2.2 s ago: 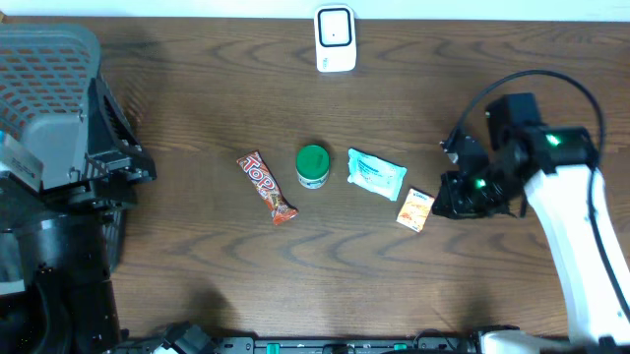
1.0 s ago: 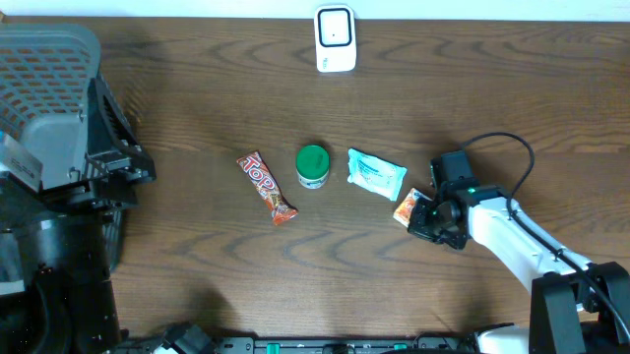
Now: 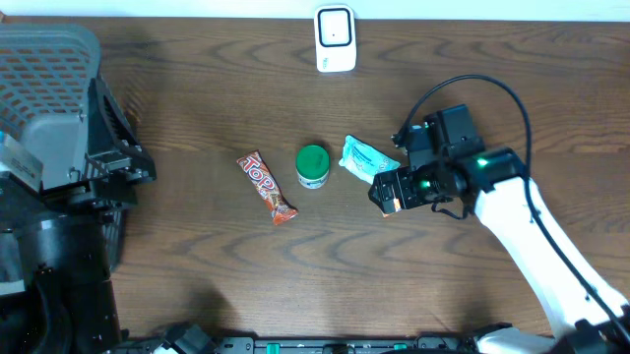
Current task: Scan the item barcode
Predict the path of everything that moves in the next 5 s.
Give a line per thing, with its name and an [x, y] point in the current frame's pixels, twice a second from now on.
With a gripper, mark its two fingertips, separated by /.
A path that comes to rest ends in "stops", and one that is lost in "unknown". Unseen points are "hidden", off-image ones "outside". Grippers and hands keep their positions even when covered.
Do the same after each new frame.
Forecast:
small orange packet: [396, 201] [396, 201] [396, 201] [396, 201] [391, 201] [388, 198] [373, 197] [364, 147] [354, 84] hidden [335, 20]
robot's right gripper: [371, 196]/[413, 186] [373, 192]/[415, 182] [378, 206]/[418, 194] [379, 203]/[413, 191] [376, 201]/[398, 194] [371, 197]/[396, 196] [357, 201]/[379, 205] [348, 143]/[367, 144] [342, 19]/[361, 17] [325, 4]/[342, 0] [325, 19]/[342, 16]

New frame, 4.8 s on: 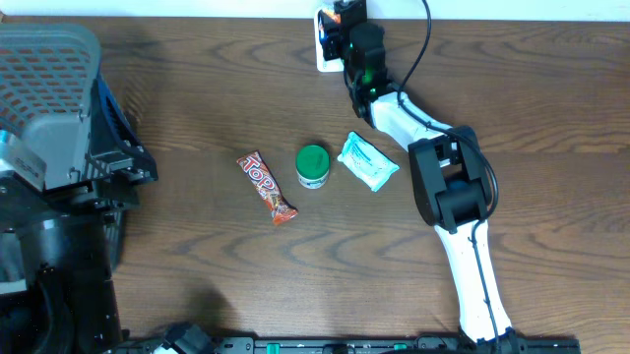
small orange packet: [335, 20] hidden hidden hidden [613, 162] stops
light teal wipes pack: [368, 161] [368, 161] [368, 161] [368, 161] [368, 161] [368, 161] [368, 161] [368, 161] [368, 161] [369, 160] [361, 178]
robot's right gripper: [324, 14]/[341, 10] [351, 34]/[368, 32] [554, 85]/[571, 89] [598, 147]/outside [586, 110]/[628, 143] [445, 118]/[496, 130] [376, 152]/[431, 135] [351, 187]/[385, 162] [353, 188]/[381, 162] [357, 169]/[364, 162] [360, 188]/[360, 188]

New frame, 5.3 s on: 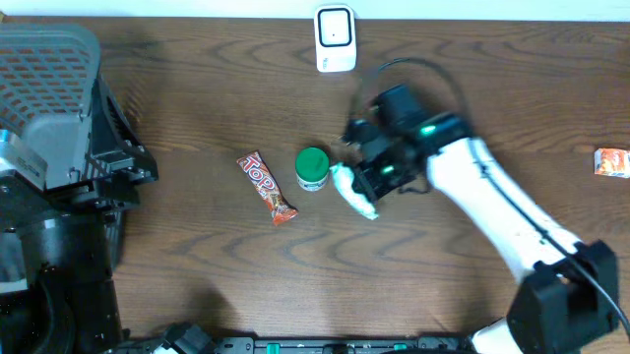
light teal wipes pack: [355, 191] [357, 214] hidden hidden hidden [357, 213] [344, 218] [351, 198] [352, 179] [352, 154] hidden
robot's right gripper: [356, 188]/[356, 188] [379, 182]/[386, 180] [338, 223]/[373, 195] [343, 242]/[375, 208] [347, 227]/[361, 211] [361, 218]/[362, 217] [339, 223]/[340, 223] [346, 189]/[346, 189] [347, 189]/[347, 190] [350, 166]/[350, 166] [332, 65]/[333, 65]

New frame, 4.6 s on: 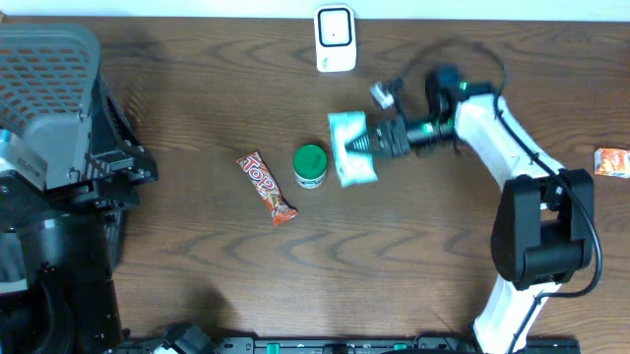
light teal wipes pack: [352, 148] hidden hidden hidden hidden hidden [513, 114] [578, 164] [598, 192] [600, 197] [600, 197]
robot's right gripper: [346, 146]/[346, 146] [331, 54]/[332, 53] [325, 30]/[326, 29] [323, 25]/[324, 23] [330, 33]/[331, 32] [367, 81]/[368, 80] [528, 115]/[530, 115] [576, 169]/[578, 169] [587, 180]/outside [462, 85]/[513, 98] [325, 120]/[367, 150]

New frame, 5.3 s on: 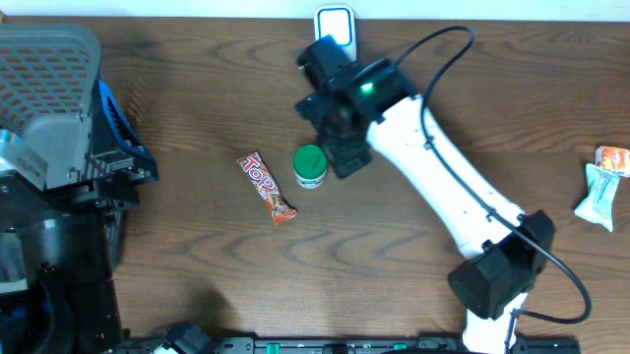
white jar with green lid: [310, 166] [310, 166] hidden hidden [313, 171] [315, 172] [315, 172] [315, 173] [316, 174] [320, 176] [341, 180]
robot's right gripper: [310, 120]/[337, 165] [292, 138]/[313, 180] [292, 148]/[311, 188] [296, 160]/[313, 192] [301, 173]/[324, 187] [305, 193]/[349, 183] [301, 164]/[343, 185] [300, 151]/[333, 183] [302, 158]/[330, 191] [308, 170]/[326, 190] [310, 188]/[334, 202]

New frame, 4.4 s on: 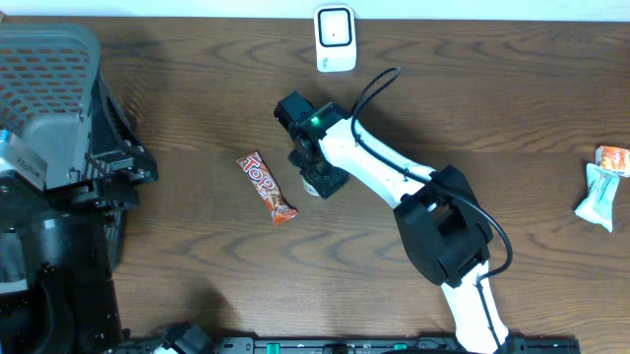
white jar with green lid: [316, 175] [337, 179] [357, 183] [370, 184] [367, 181] [345, 126] hidden hidden hidden hidden hidden
robot's right gripper: [308, 169]/[326, 190] [305, 185]/[329, 200] [337, 181]/[360, 199] [352, 181]/[376, 200] [352, 178]/[376, 194] [330, 125]/[356, 132] [326, 58]/[356, 55] [327, 20]/[356, 17] [327, 16]/[354, 13] [353, 14]/[381, 16] [415, 72]/[446, 79]

